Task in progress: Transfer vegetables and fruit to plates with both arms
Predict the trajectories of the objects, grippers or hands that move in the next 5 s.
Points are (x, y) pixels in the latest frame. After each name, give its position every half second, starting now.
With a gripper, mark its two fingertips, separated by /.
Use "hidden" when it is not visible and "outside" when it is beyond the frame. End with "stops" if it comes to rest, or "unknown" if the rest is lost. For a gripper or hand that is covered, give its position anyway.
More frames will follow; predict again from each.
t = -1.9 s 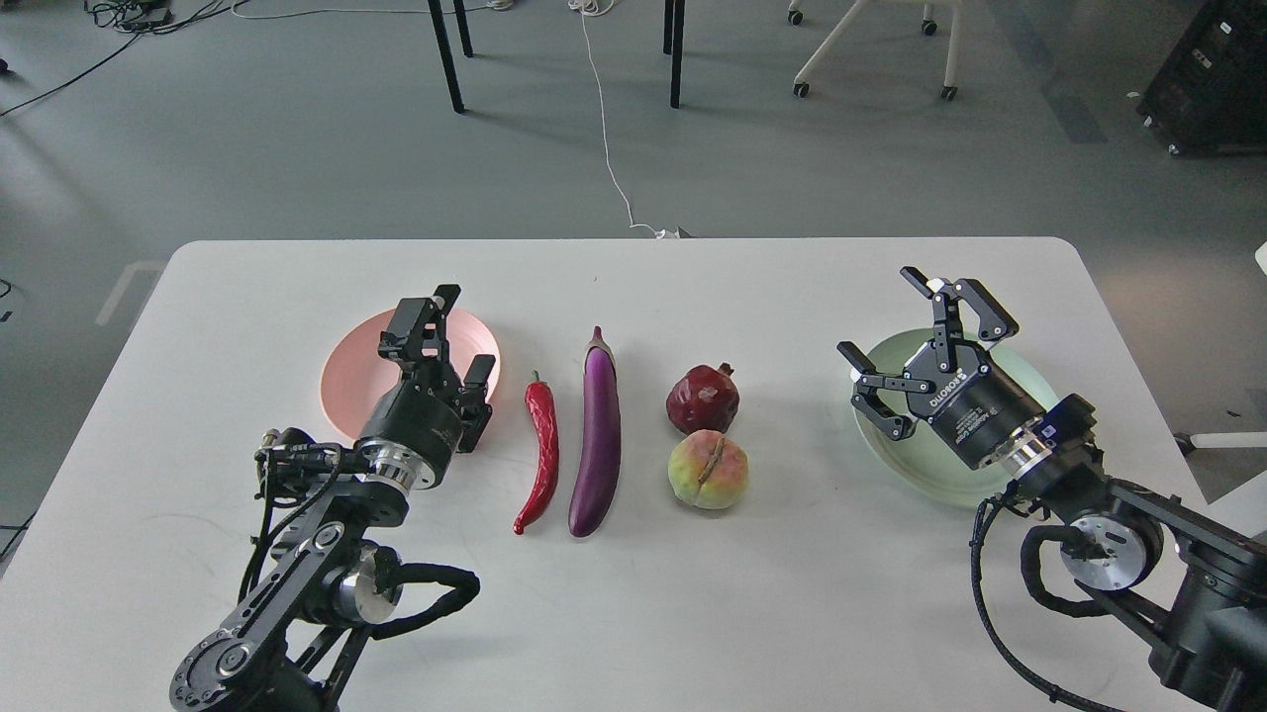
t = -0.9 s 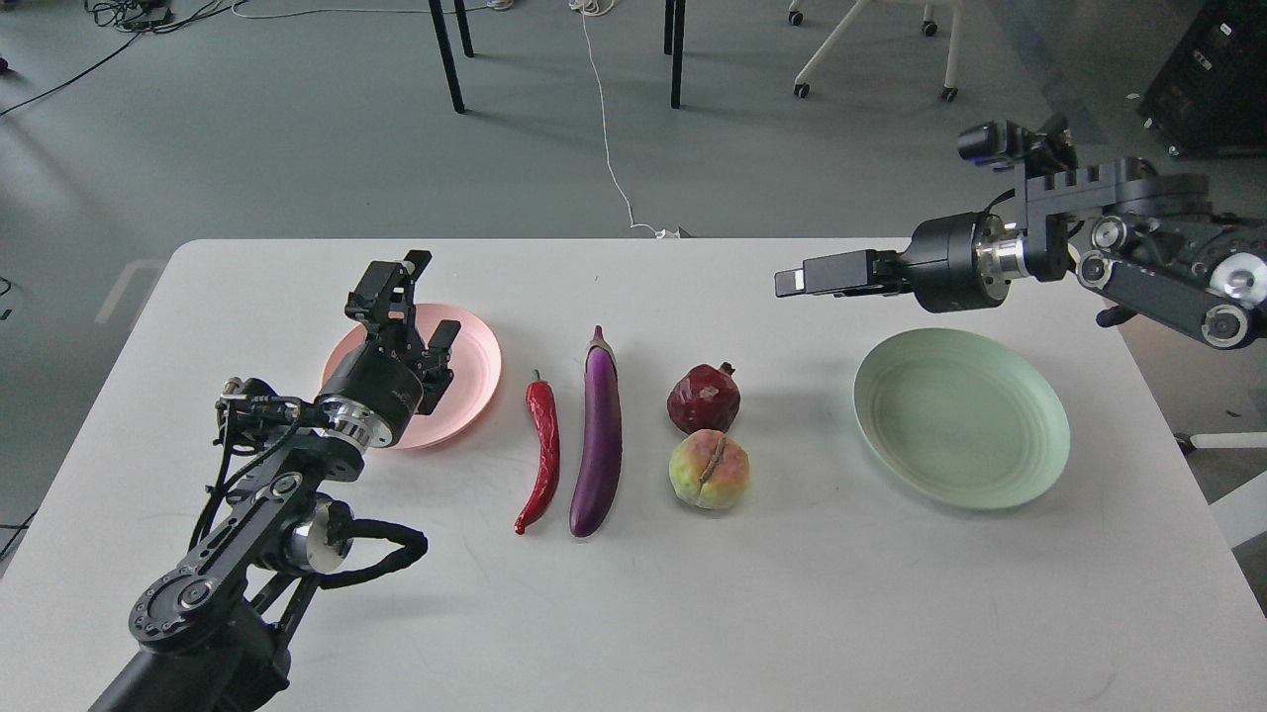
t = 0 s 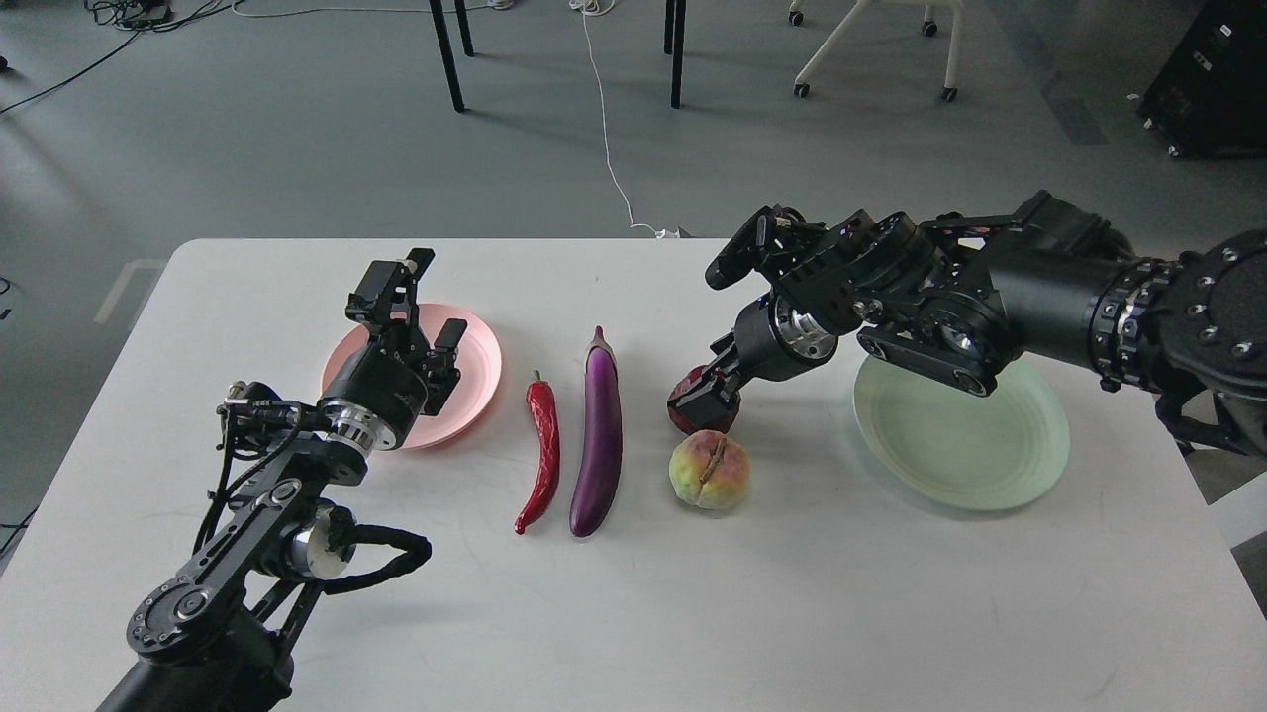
dark red pomegranate: (703, 400) (701, 398) (764, 299) (977, 344) (982, 364) hidden hidden hidden hidden (986, 370) (986, 370)
yellow-pink peach: (709, 471) (709, 471) (709, 471) (709, 471) (709, 471) (709, 471) (709, 471) (709, 471) (763, 405) (825, 339) (934, 392)
robot's left gripper: (433, 254)/(468, 319) (431, 251)/(466, 316) (431, 249)/(466, 314) (439, 242)/(473, 308) (436, 238)/(470, 304) (437, 231)/(472, 298) (435, 233)/(470, 300) (436, 231)/(471, 298) (430, 230)/(465, 297) stops
robot's right gripper: (678, 409)/(716, 360) (697, 403)/(714, 380) (762, 298)/(782, 277) (970, 336)/(996, 320) (970, 366)/(1027, 330) (828, 353)/(875, 306) (701, 455)/(735, 393) (678, 491)/(707, 427) (686, 495)/(699, 465) (787, 355)/(805, 327) (922, 413)/(953, 374)

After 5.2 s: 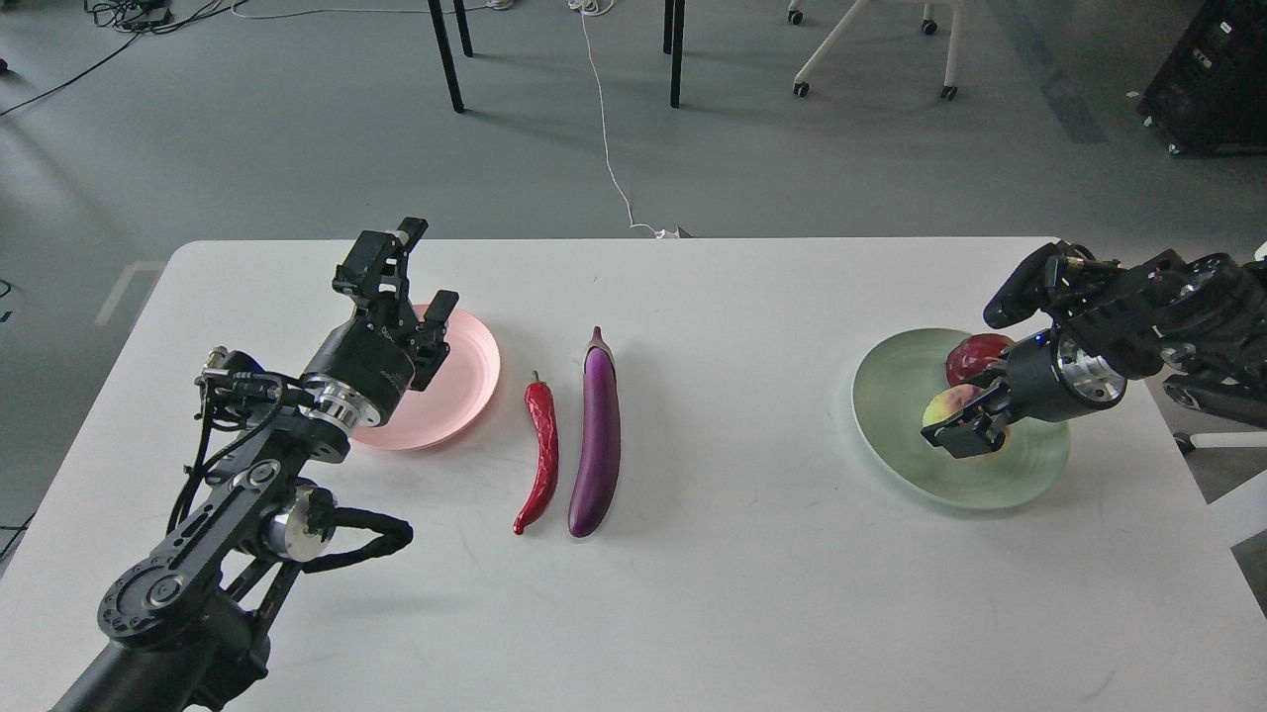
long purple eggplant: (598, 433) (598, 433) (598, 433) (598, 433) (598, 433) (598, 433) (598, 433) (606, 432) (598, 401) (438, 343) (392, 367)
red chili pepper: (541, 453) (541, 453) (541, 453) (541, 453) (541, 453) (541, 453) (541, 453) (542, 464) (511, 447) stops
robot's left gripper: (426, 224)/(459, 292) (378, 197)/(415, 263) (515, 214)/(514, 267) (699, 312)/(635, 298) (691, 355)/(627, 326) (647, 389)/(584, 364) (641, 395)/(580, 374) (624, 404)/(617, 402) (665, 352)/(658, 354) (455, 321)/(447, 319) (448, 337)/(397, 328)
robot's right gripper: (930, 441)/(968, 394) (876, 338)/(929, 301) (931, 163)/(903, 238) (1009, 200)/(951, 271) (1008, 212)/(951, 282) (1009, 217)/(951, 286) stops

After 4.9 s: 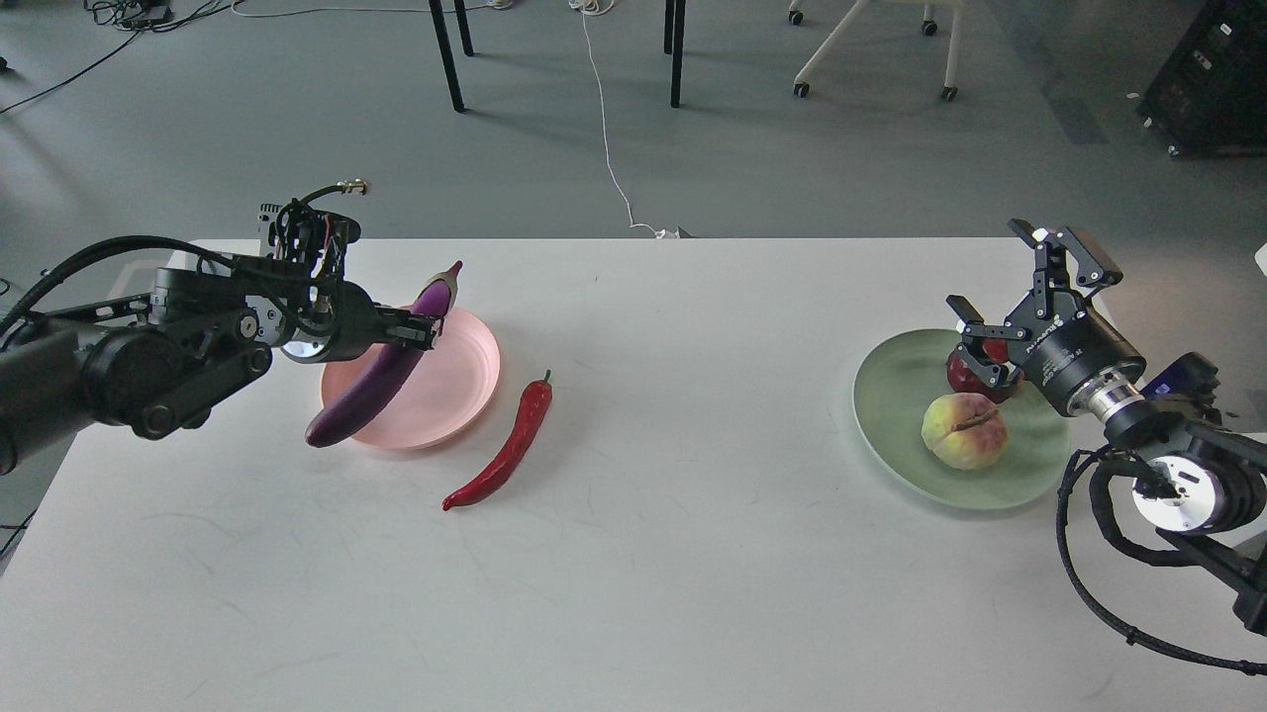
long purple eggplant: (388, 364) (408, 381) stops
red chili pepper: (511, 447) (511, 447) (511, 447) (511, 447) (511, 447) (511, 447) (511, 447) (512, 445) (500, 426) (469, 382) (465, 383)
robot's left gripper: (448, 338)/(400, 329) (447, 327)/(391, 316) (587, 382)/(537, 356) (593, 414)/(542, 391) (578, 434)/(528, 410) (561, 434)/(511, 410) (559, 438)/(514, 417) (536, 441)/(525, 435) (527, 430)/(521, 428) (486, 364)/(476, 364) (489, 351)/(428, 354)

